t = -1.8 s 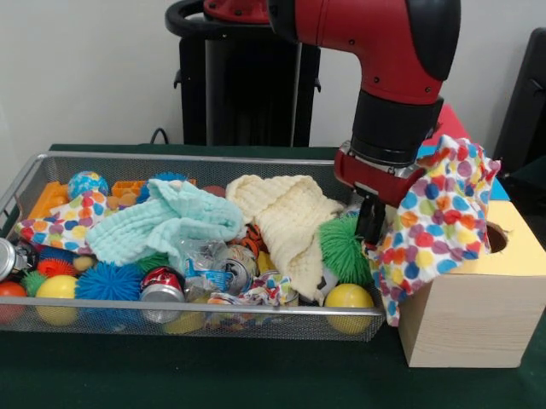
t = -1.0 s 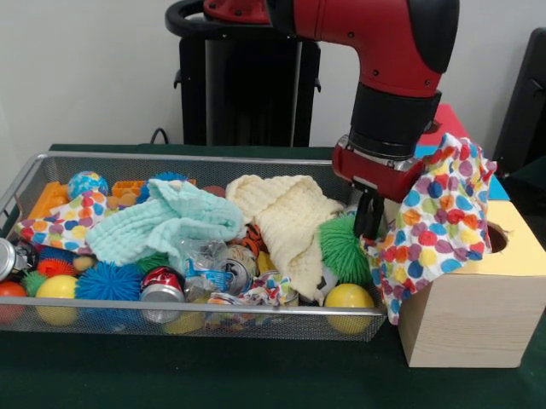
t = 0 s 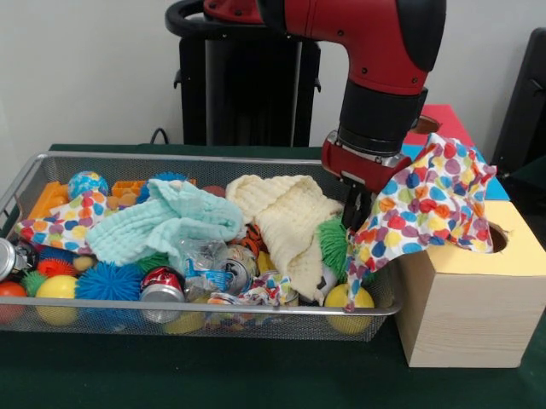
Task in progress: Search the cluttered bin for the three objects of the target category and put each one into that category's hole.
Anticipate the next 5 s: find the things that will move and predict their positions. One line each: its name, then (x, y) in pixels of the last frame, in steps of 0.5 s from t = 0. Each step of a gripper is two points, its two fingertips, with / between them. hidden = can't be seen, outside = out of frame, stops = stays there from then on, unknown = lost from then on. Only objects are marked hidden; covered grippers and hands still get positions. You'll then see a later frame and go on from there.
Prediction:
robot gripper: (346, 228)/(356, 232) (338, 224)/(364, 236) (334, 219)/(369, 234) (330, 182)/(364, 198) (326, 133)/(359, 150) (332, 115)/(368, 126) (345, 73)/(389, 73) (375, 67)/(424, 64) (384, 113)/(421, 115) (384, 149)/(406, 154) (378, 153)/(391, 156)

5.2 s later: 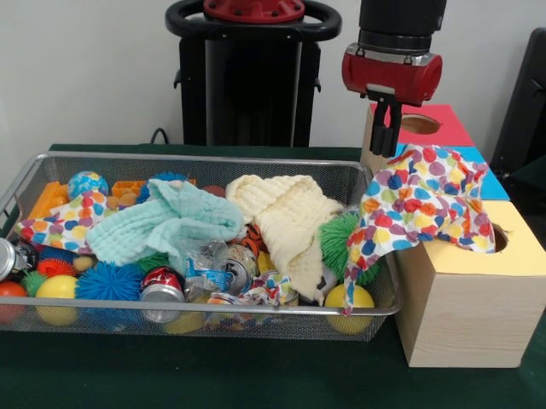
polka-dot cloth: (418, 206) (418, 206) (418, 206) (418, 206) (418, 206) (418, 206) (418, 206) (418, 206) (419, 207) (428, 219) (440, 233)
robot gripper: (375, 154)/(388, 157) (376, 149)/(390, 152) (381, 140)/(394, 142) (389, 131)/(403, 133) (401, 127)/(416, 129) (415, 128)/(431, 129) (421, 145)/(437, 147) (414, 168)/(429, 171) (408, 185)/(422, 188) (431, 198)/(445, 201) (459, 212)/(474, 215)

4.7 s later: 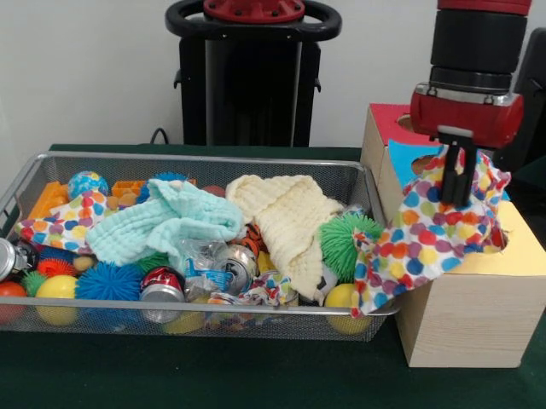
polka-dot cloth: (434, 228) (443, 237) (446, 245) (429, 257) (415, 270) (423, 270) (442, 268) (452, 259) (455, 250) stops
robot gripper: (447, 203)/(462, 206) (467, 218)/(482, 222) (468, 231)/(482, 234) (444, 240)/(457, 243) (433, 249)/(445, 253) (442, 254)/(454, 258) (461, 253)/(473, 257) (479, 247)/(491, 251) (491, 240)/(502, 244) stops

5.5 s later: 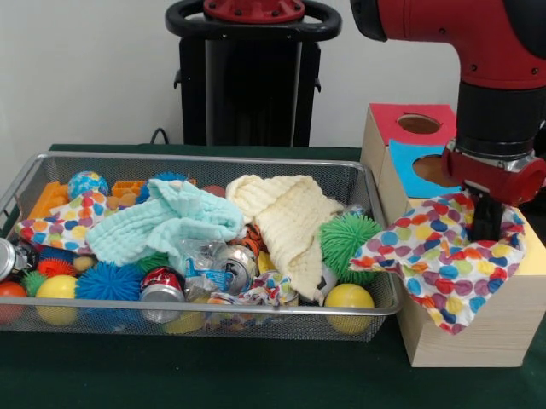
robot gripper: (477, 246)/(490, 250) (468, 256)/(481, 259) (467, 257)/(480, 261) (467, 258)/(480, 261) (463, 261)/(477, 265) (461, 263)/(475, 266) (461, 263)/(474, 267) (461, 263)/(474, 267) (459, 263)/(476, 267) (455, 263)/(480, 268) (453, 264)/(482, 270)

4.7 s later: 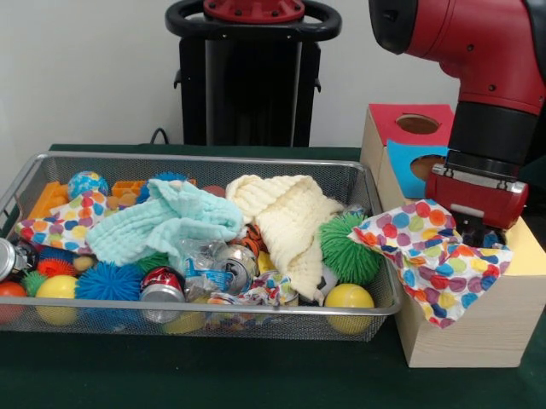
robot gripper: (453, 262)/(482, 268) (453, 265)/(482, 270) (454, 265)/(482, 270) (461, 266)/(475, 268) (461, 266)/(475, 268) (461, 266)/(475, 268) (461, 264)/(475, 267) (462, 259)/(476, 261) (462, 246)/(475, 248) (457, 216)/(471, 218) (443, 189)/(456, 192)

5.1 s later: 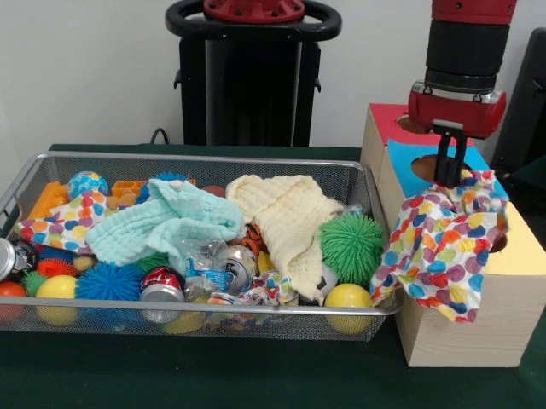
polka-dot cloth: (444, 244) (444, 227) (422, 199) (424, 211) stops
robot gripper: (439, 184)/(453, 187) (420, 170)/(433, 173) (415, 207)/(427, 210) (419, 215)/(432, 218) (418, 214)/(433, 218) (414, 209)/(437, 215) (407, 199)/(444, 208) (415, 153)/(456, 167) (416, 124)/(460, 139) (415, 130)/(462, 143) (419, 164)/(468, 177)

